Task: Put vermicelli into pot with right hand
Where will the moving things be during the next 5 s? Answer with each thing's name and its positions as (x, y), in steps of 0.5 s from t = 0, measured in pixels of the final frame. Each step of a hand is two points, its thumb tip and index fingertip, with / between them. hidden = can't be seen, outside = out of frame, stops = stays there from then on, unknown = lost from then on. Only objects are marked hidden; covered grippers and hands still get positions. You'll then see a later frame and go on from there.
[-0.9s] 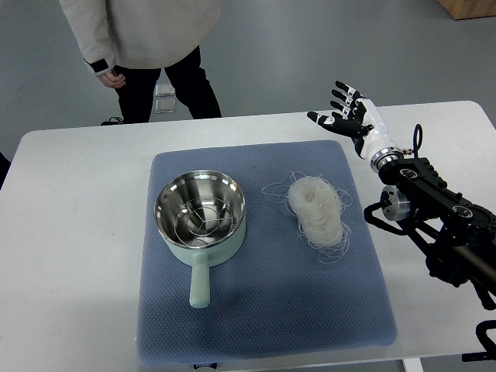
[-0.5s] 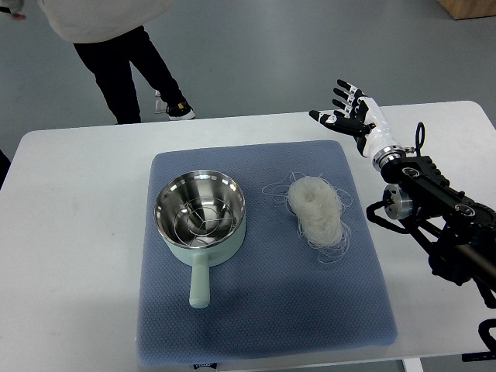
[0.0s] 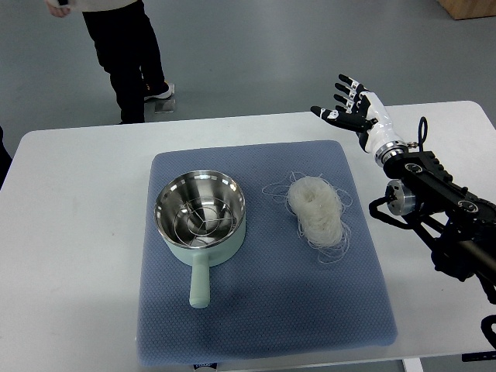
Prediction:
white vermicelli bundle: (316, 212) (316, 212) (316, 212) (316, 212) (316, 212) (316, 212) (316, 212) (312, 214) (313, 194) (292, 136) (239, 172)
right robot hand: (312, 109)/(339, 76) (306, 115)/(333, 77) (308, 121)/(328, 75) (314, 136)/(317, 85) (325, 167)/(297, 113) (335, 194)/(288, 152) (345, 225)/(294, 193) (338, 236)/(286, 208) (334, 203)/(295, 181) (316, 148)/(282, 106) (265, 182)/(225, 143)

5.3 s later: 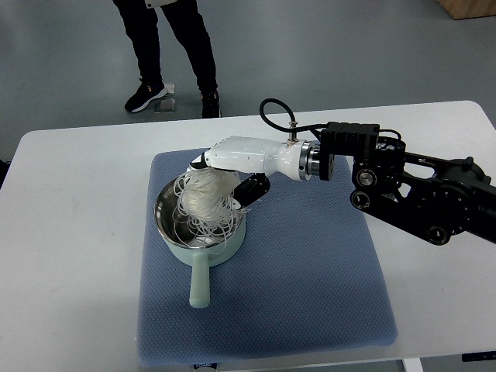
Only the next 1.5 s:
white vermicelli bundle: (207, 197) (203, 207) (200, 222) (200, 222)
right robot hand: (233, 205)/(188, 170) (238, 183)/(199, 143) (247, 153)/(215, 109) (316, 115)/(328, 76)

